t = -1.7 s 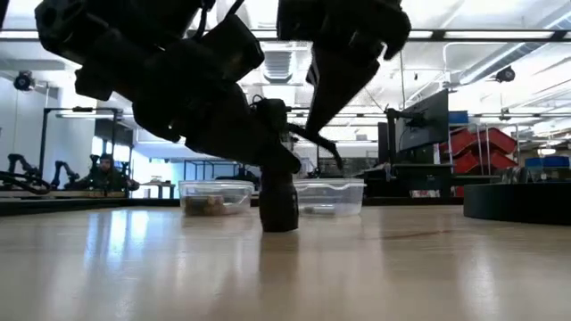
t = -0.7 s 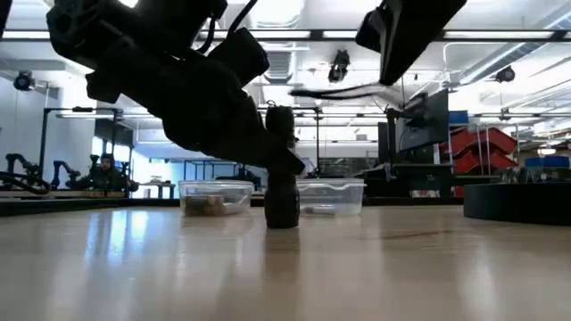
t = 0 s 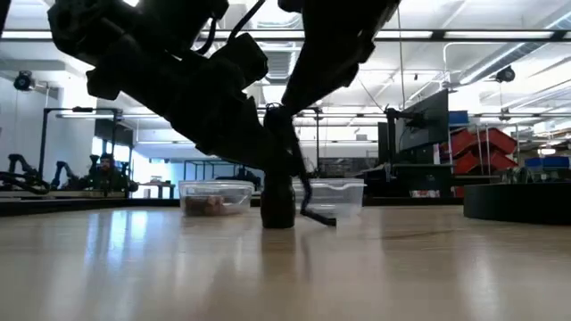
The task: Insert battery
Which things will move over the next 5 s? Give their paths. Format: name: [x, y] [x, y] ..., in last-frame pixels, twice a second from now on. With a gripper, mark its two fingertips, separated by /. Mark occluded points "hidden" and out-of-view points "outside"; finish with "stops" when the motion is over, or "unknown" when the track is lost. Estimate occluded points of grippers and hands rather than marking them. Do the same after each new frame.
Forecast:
left gripper: [298, 169]/[294, 168] [300, 169]/[295, 168] [301, 169]/[295, 168] [302, 172]/[297, 169] [299, 192]/[293, 186] [296, 198]/[291, 192] [285, 162]/[278, 163] [293, 167]/[287, 169] [296, 171]/[291, 172] [298, 165]/[293, 167] [301, 157]/[295, 160]
right gripper: [282, 111]/[285, 116] [273, 117]/[282, 122] [268, 119]/[277, 122] [276, 124]/[276, 117] [276, 125]/[273, 115] [272, 124]/[272, 115] [272, 124]/[272, 115] [269, 121]/[279, 117] [271, 121]/[282, 118] [275, 122]/[280, 116] [278, 123]/[277, 115]

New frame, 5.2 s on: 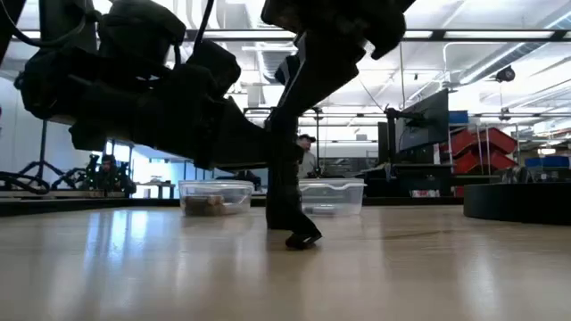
right gripper: [279, 124]/[276, 114] [278, 106]/[284, 112] [274, 94]/[292, 112] [273, 108]/[296, 122] [270, 101]/[296, 121] [274, 111]/[291, 123] [281, 125]/[287, 126] [283, 133]/[285, 128] [278, 130]/[289, 129] [276, 129]/[291, 129] [284, 134]/[280, 124]

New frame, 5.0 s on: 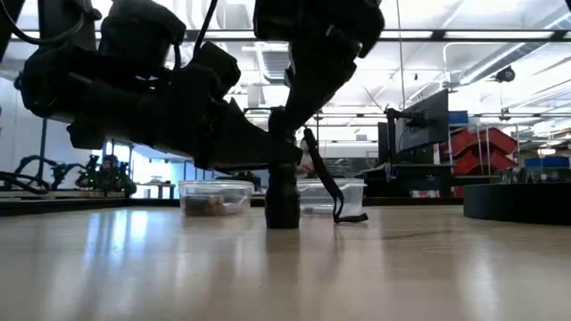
right gripper: [284, 134]/[280, 124] [272, 119]/[291, 122] [273, 119]/[289, 120] [270, 111]/[286, 118] [268, 104]/[283, 116] [265, 97]/[280, 113] [272, 121]/[295, 127] [274, 127]/[294, 130] [272, 127]/[293, 133] [270, 127]/[293, 135] [271, 128]/[289, 135]

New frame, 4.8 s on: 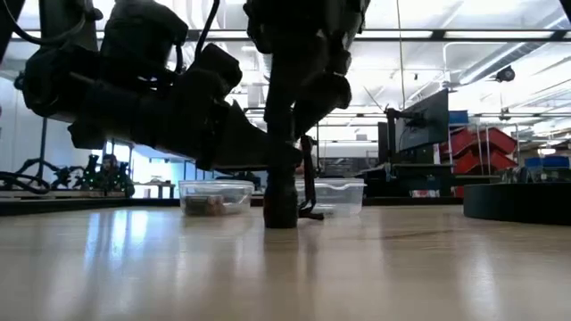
black flashlight body: [280, 181] [279, 181] [278, 181] [277, 181] [277, 181] [278, 181] [278, 180] [220, 181] [172, 183] [170, 201] [177, 207]
black tail cap with wrist strap: [280, 120] [279, 120] [279, 120] [278, 120] [278, 120] [279, 120] [306, 109] [297, 162] [254, 206] [249, 210] [247, 210]
left gripper: [302, 157]/[296, 162] [302, 158]/[296, 163] [302, 158]/[296, 163] [302, 159]/[296, 163] [302, 159]/[296, 163] [302, 159]/[297, 163] [302, 160]/[296, 163] [239, 171]/[241, 150] [193, 177]/[199, 151] [203, 215]/[208, 196] [201, 221]/[211, 205]
right gripper: [269, 128]/[293, 136] [274, 130]/[283, 132] [278, 132]/[274, 128] [281, 133]/[269, 124] [274, 128]/[279, 126] [270, 125]/[286, 127] [298, 113]/[310, 116] [288, 167]/[301, 171] [244, 216]/[257, 213] [260, 174]/[272, 174] [253, 152]/[269, 156]

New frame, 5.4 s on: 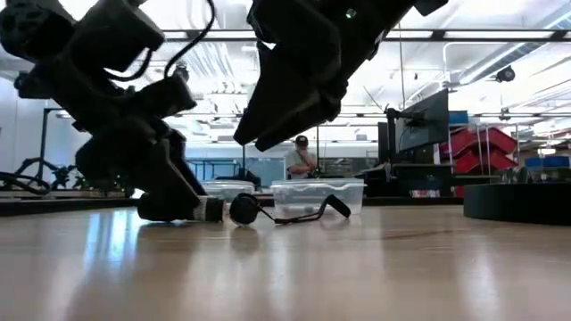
black flashlight body: [181, 209] [183, 208] [185, 208] [184, 207] [172, 198] [166, 172] [139, 187] [112, 203] [102, 209] stops
white cylindrical battery holder: hidden hidden hidden hidden [215, 210] [228, 210] [232, 211] [236, 212] stops
left gripper: [194, 218]/[210, 203] [166, 218]/[175, 205] [178, 220]/[183, 207] [177, 219]/[182, 207] [162, 209]/[171, 195] [148, 179]/[163, 165] [164, 179]/[179, 169] [181, 179]/[195, 174] [198, 187]/[209, 181] [214, 203]/[221, 192] [225, 221]/[227, 207]
right gripper: [239, 144]/[260, 150] [209, 175]/[237, 178] [208, 176]/[235, 179] [231, 174]/[251, 175] [296, 167]/[302, 166] [293, 161]/[298, 163] [319, 158]/[325, 160] [345, 155]/[352, 157] [351, 140]/[357, 142] [342, 119]/[348, 121] [332, 114]/[337, 115]

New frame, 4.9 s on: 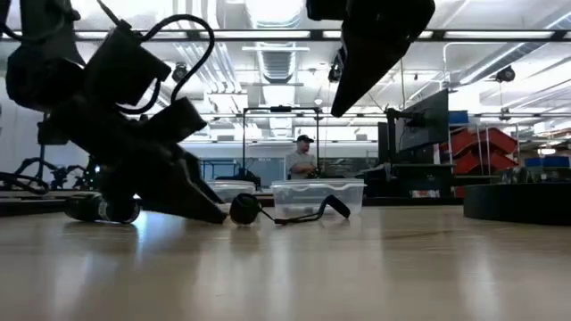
black tail cap with wrist strap: [244, 210] [244, 210] [244, 210] [244, 210] [244, 210] [244, 210] [235, 211] [218, 212] [212, 213] stops
clear plastic tub with batteries: [319, 197] [319, 197] [319, 197] [319, 197] [319, 197] [319, 197] [328, 197] [346, 197] [355, 197] [363, 197] [371, 197]
right gripper: [333, 114]/[338, 116] [327, 111]/[333, 113] [314, 119]/[319, 121] [318, 168]/[322, 169] [318, 181]/[325, 181] [320, 180]/[326, 180] [334, 181]/[341, 181] [333, 182]/[341, 182] [359, 184]/[368, 184] [376, 186]/[385, 186] [356, 195]/[364, 193]

